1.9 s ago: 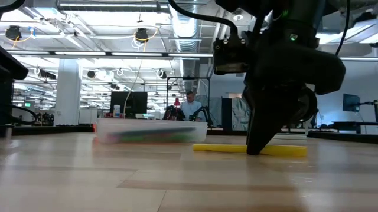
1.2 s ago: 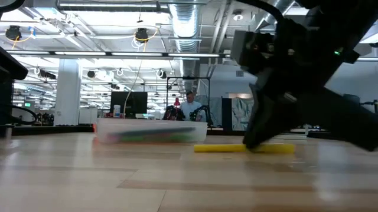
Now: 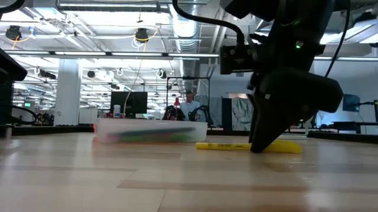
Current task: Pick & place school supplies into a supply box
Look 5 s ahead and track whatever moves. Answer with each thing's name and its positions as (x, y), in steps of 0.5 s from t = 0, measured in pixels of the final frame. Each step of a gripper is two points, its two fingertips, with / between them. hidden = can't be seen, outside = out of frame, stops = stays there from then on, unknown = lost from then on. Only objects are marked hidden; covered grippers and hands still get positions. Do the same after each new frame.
yellow highlighter: (249, 147) (251, 147) (251, 147) (255, 148) (260, 148) (265, 148) (269, 148) (273, 147) (275, 146) (274, 144) (272, 144)
robot's left gripper: (22, 75)/(5, 79) (22, 75)/(4, 79) (22, 75)/(4, 79) (23, 74)/(6, 78) (23, 74)/(6, 78) (23, 74)/(6, 78) (15, 109)/outside (13, 113)/outside (15, 112)/outside stops
robot's right gripper: (267, 163)/(262, 156) (272, 163)/(271, 162) (267, 154)/(266, 153) (264, 144)/(264, 144) (260, 146)/(259, 144) (253, 134)/(252, 128) (244, 141)/(249, 133) (257, 151)/(264, 144) (263, 157)/(266, 153) (263, 156)/(263, 155) (261, 156)/(260, 155)

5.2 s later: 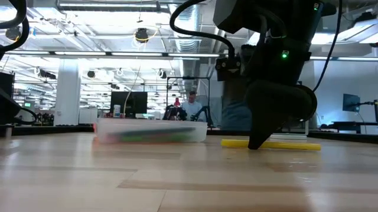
yellow highlighter: (271, 144) (271, 144) (271, 144) (268, 141) (245, 126) (208, 104) (171, 82) (169, 86) (166, 90) (163, 98) (156, 124)
robot's left gripper: (15, 111)/outside (17, 110)/outside (17, 109)/outside (17, 109)/outside (18, 108)/outside (19, 106)/(1, 112) (19, 106)/(1, 112) (19, 106)/(1, 112) (21, 105)/(2, 110) stops
robot's right gripper: (261, 156)/(260, 154) (259, 156)/(259, 154) (259, 155)/(259, 153) (254, 150)/(254, 148) (237, 123)/(236, 121) (203, 92)/(203, 90) (162, 80)/(163, 78) (156, 90)/(157, 88) (154, 88)/(156, 87) (154, 89)/(156, 87) (149, 90)/(156, 86)

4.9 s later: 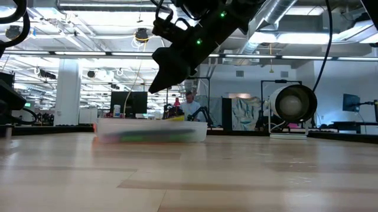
robot's left gripper: (21, 104)/(3, 110) (45, 31)/(35, 35) outside outside outside (153, 19)/(153, 18) (141, 67)/(142, 67) (130, 109)/(131, 111) (129, 116)/(130, 116) (129, 117)/(131, 117) (125, 136)/(126, 137)
robot's right gripper: (151, 91)/(156, 87) (135, 48)/(142, 42) outside outside outside outside (199, 51)/(199, 48) (167, 94)/(167, 89) (158, 115)/(161, 109) (164, 125)/(171, 122) (167, 127)/(177, 127)

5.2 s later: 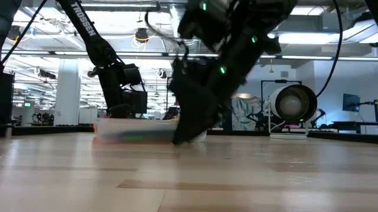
clear supply box with orange lid: (151, 131) (149, 131) (148, 131) (148, 131) (148, 131) (147, 127) (146, 124) (145, 121) (145, 121) (146, 118) (146, 115)
robot's left gripper: (126, 134)/(126, 135) (125, 135)/(126, 136) (120, 132)/(120, 132) (120, 132)/(120, 132) (123, 129)/(124, 128) (120, 130)/(121, 129) (125, 115)/(125, 114) (127, 102)/(128, 100) (128, 102)/(129, 100) (133, 96)/(133, 94) (136, 92)/(136, 89)
robot's right gripper: (173, 139)/(184, 138) (179, 148)/(191, 144) (183, 148)/(192, 145) (186, 149)/(193, 146) (183, 148)/(191, 145) (178, 145)/(188, 143) stops

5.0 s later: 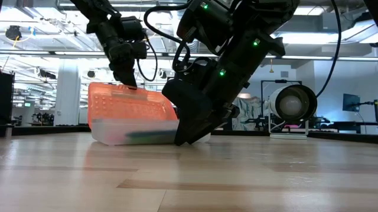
clear supply box with orange lid: (146, 115) (146, 113) (146, 111) (146, 108) (146, 105) (146, 111) (145, 127) (145, 131) stops
robot's left gripper: (136, 92)/(136, 89) (140, 85)/(139, 82) (141, 83)/(140, 81) (144, 77)/(143, 74) (148, 69)/(147, 65) (148, 63)/(145, 58) (147, 59)/(143, 54) (125, 87)/(124, 86) (108, 105)/(107, 105) (91, 119)/(85, 120) (116, 120)/(110, 122)

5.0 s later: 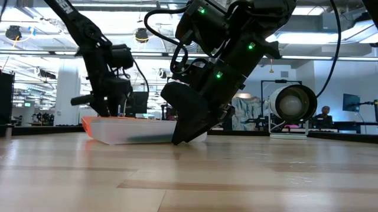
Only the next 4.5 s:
clear supply box with orange lid: (144, 131) (144, 131) (146, 129) (146, 127) (144, 125) (143, 122) (141, 115) (140, 106) stops
robot's left gripper: (116, 120)/(110, 122) (115, 133)/(109, 135) (123, 127)/(117, 129) (122, 124)/(116, 125) (118, 125)/(111, 125) (114, 120)/(108, 121) (120, 105)/(114, 106) (124, 103)/(117, 104) (137, 90)/(130, 91) (140, 84)/(132, 85)

